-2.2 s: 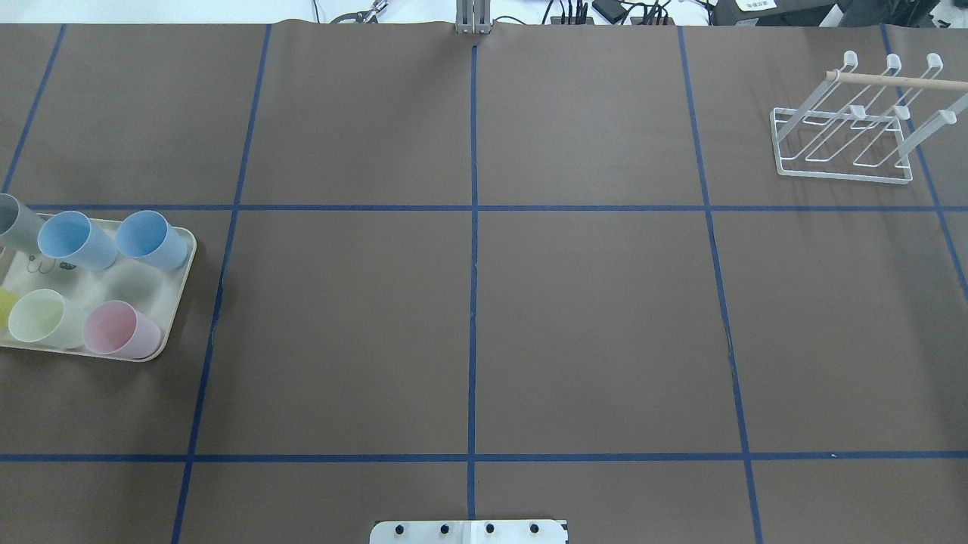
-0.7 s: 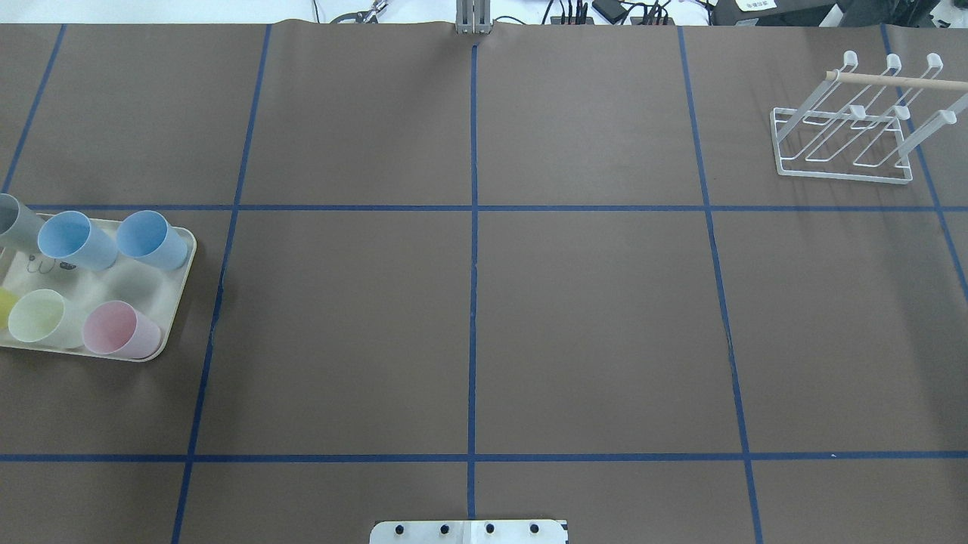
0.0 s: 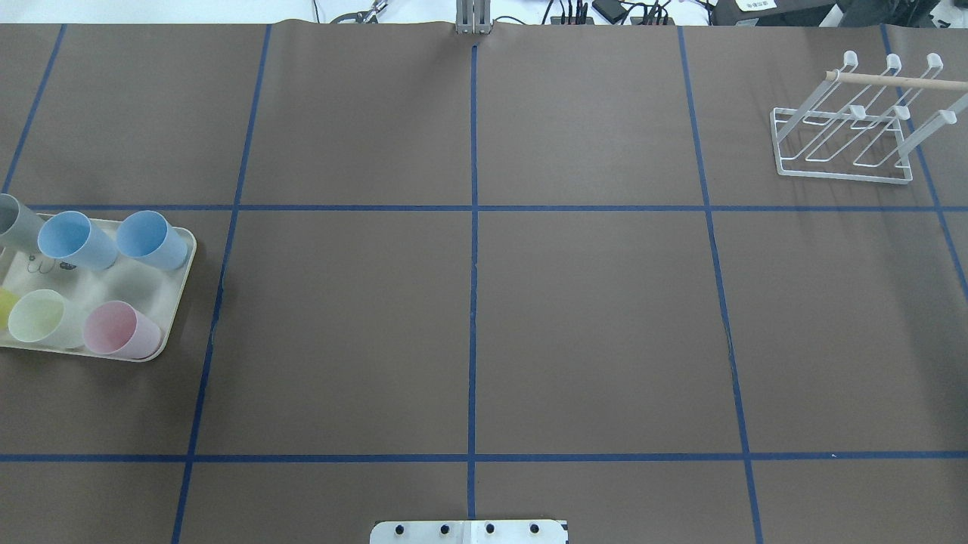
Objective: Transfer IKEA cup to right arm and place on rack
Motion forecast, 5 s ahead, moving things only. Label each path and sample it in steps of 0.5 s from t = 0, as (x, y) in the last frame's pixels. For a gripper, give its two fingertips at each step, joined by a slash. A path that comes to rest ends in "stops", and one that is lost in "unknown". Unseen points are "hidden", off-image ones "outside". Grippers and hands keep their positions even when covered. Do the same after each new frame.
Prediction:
grey plastic cup: (17, 225) (17, 225) (17, 225) (17, 225) (17, 225) (17, 225) (18, 224) (19, 222) (13, 175) (3, 112) (113, 96)
robot's left gripper: outside outside outside outside outside/(1, 223) outside/(9, 211) outside/(7, 207) (7, 210)/(8, 211) outside outside (86, 91)/(86, 90)
robot's right gripper: outside (944, 176)/outside (839, 196)/(883, 189) (811, 205)/(855, 199) (807, 209)/(850, 202) (808, 211)/(851, 203) (808, 212)/(851, 204) (801, 207)/(840, 196) (784, 190)/(820, 175) (712, 180)/(746, 159) (610, 184)/(645, 153)

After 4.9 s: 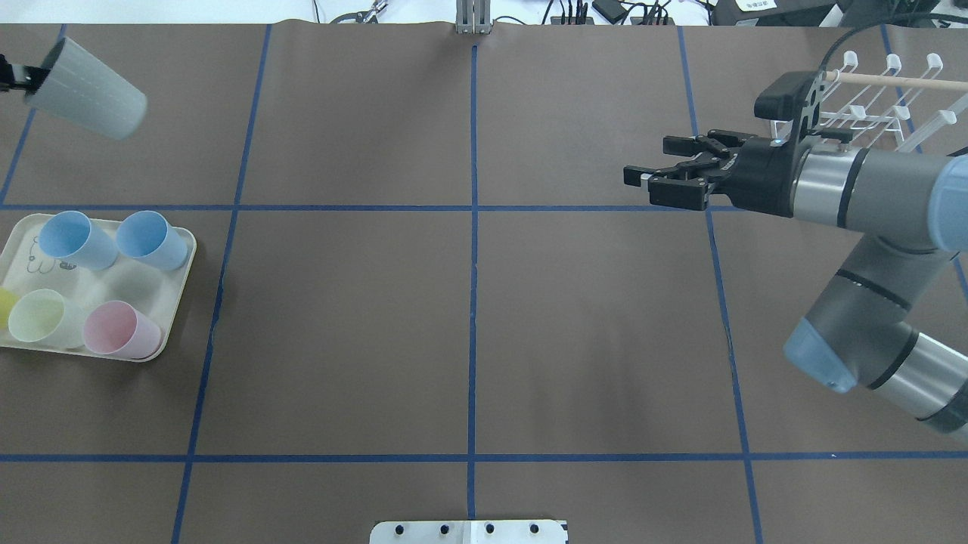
grey plastic cup: (88, 89) (279, 144) (406, 215) (448, 237) (456, 240) (457, 243) (457, 244) (457, 245) (457, 247) (467, 237) (501, 199)
robot's left gripper: (62, 84)/(63, 84) (252, 144)/(252, 143) (380, 221)/(381, 219) (420, 243)/(421, 241) (426, 244)/(427, 243) (428, 248)/(429, 247) (428, 248)/(429, 247) (428, 248)/(429, 247) (425, 251)/(433, 243) (397, 250)/(424, 223) (273, 197)/(302, 175)
robot's right gripper: (621, 178)/(657, 149) (523, 252)/(553, 196) (474, 285)/(501, 222) (464, 290)/(491, 225) (461, 294)/(488, 229) (460, 294)/(486, 231) (459, 291)/(484, 233) (458, 287)/(478, 240) (457, 289)/(476, 243) (459, 288)/(478, 242) (492, 248)/(514, 209)

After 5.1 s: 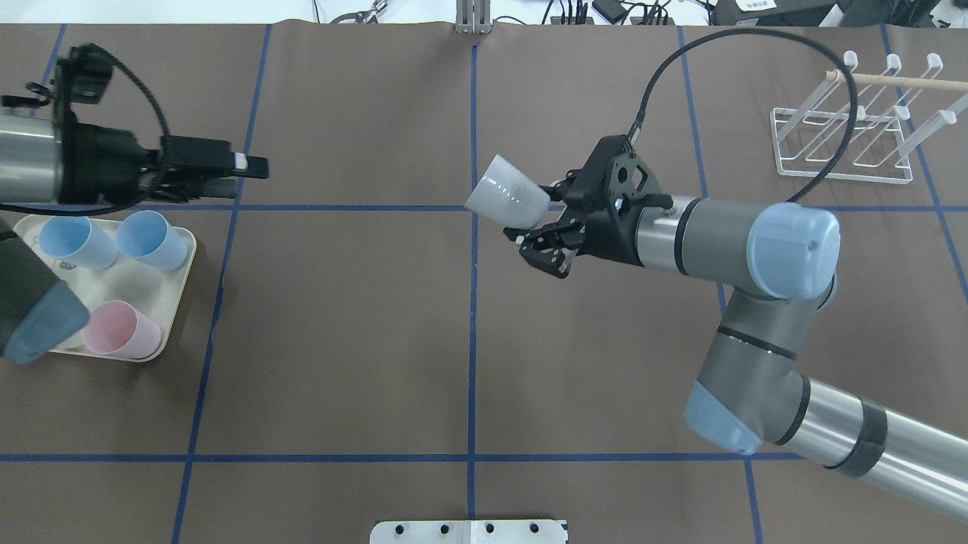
grey plastic cup: (507, 193) (611, 115) hidden hidden hidden hidden hidden (903, 39) (892, 57) (881, 71) (876, 76)
robot's left gripper: (245, 190)/(274, 172) (63, 151)/(98, 156) outside outside stops
robot's right gripper: (505, 234)/(529, 197) (635, 142)/(662, 104) (825, 89)/(842, 41) outside outside outside (957, 32)/outside (945, 45)/(923, 10) (941, 53)/(919, 19) (935, 61)/(913, 27) (940, 68)/(909, 20)

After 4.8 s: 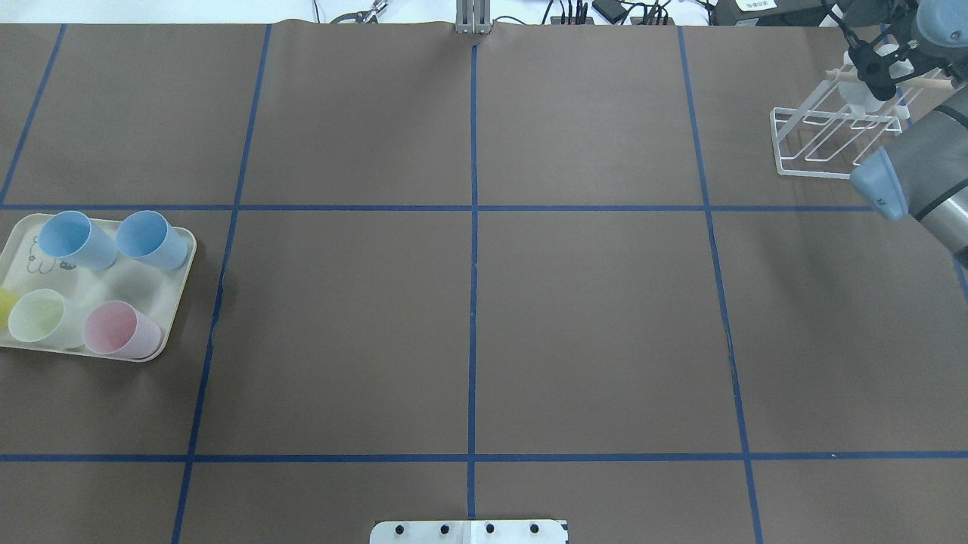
light blue plastic cup: (77, 240) (77, 240) (77, 240) (77, 240) (77, 240) (77, 240) (77, 239) (76, 233) (64, 203) (87, 167) (210, 177)
robot's left gripper: outside outside outside outside outside/(40, 217) (34, 226)/(73, 239) (49, 229)/(73, 237) (60, 228)/(61, 229) (24, 190)/(26, 190) (55, 160)/(56, 160) (185, 171)/(186, 170)
robot's right gripper: (941, 69)/(910, 22) (924, 54)/(897, 3) (845, 71)/(850, 7) (724, 137)/(755, 83) (654, 185)/(691, 138) (649, 188)/(686, 141) (649, 188)/(686, 141) (648, 190)/(685, 143) (630, 200)/(664, 152) (579, 231)/(608, 180) (498, 276)/(527, 222)

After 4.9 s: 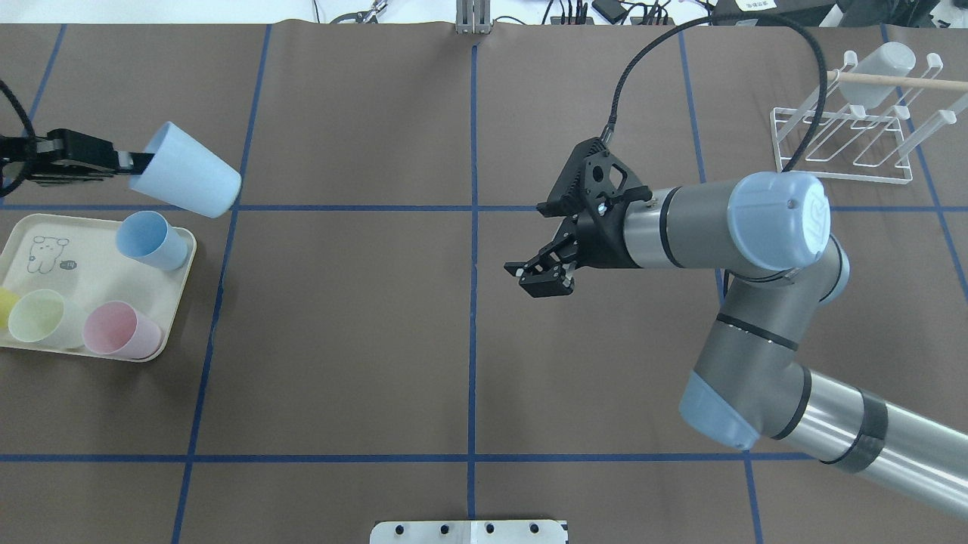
light blue plastic cup: (185, 171) (362, 218) (426, 246) (432, 257) (436, 264) (436, 271) stops
robot's left gripper: (161, 166)/(162, 166) (340, 219)/(341, 219) (398, 246)/(399, 246) (403, 257)/(404, 256) (406, 263)/(406, 262) (404, 267)/(405, 267) (407, 277)/(408, 276) stops
robot's right gripper: (509, 270)/(537, 216) (454, 316)/(482, 255) (438, 331)/(466, 267) (435, 331)/(463, 266) (436, 327)/(464, 263) (436, 325)/(465, 261) (435, 324)/(464, 261) (435, 322)/(462, 263) (435, 322)/(462, 263) (434, 320)/(459, 265) (433, 314)/(454, 268)

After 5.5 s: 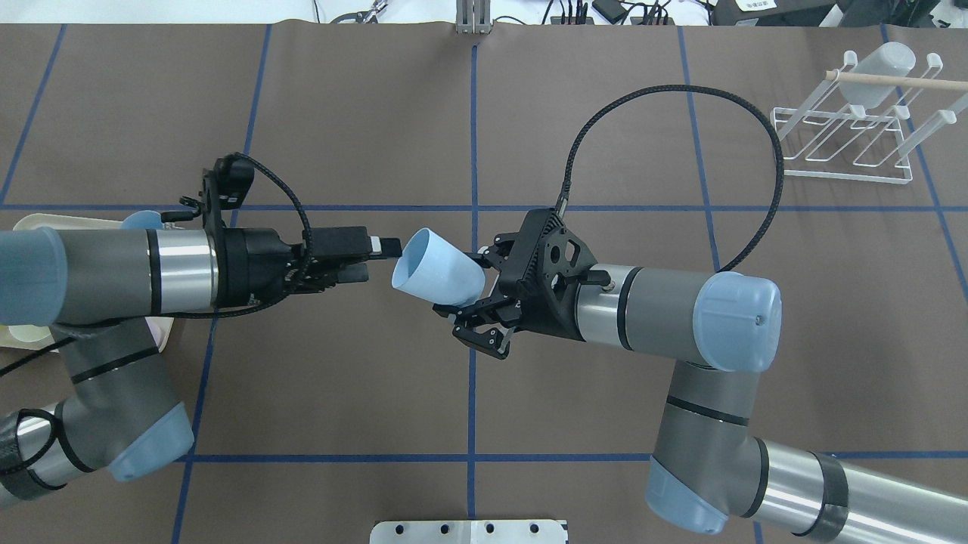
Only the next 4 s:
light blue plastic cup: (439, 269) (483, 212) (582, 128) (743, 68) (873, 30) hidden hidden hidden (947, 48)
robot's left gripper: (373, 272)/(401, 253) (232, 219)/(263, 210) (40, 156)/(84, 168) outside outside stops
robot's right gripper: (437, 309)/(458, 263) (477, 252)/(500, 210) (587, 163)/(611, 119) (776, 85)/(790, 30) (943, 39)/outside outside outside outside outside

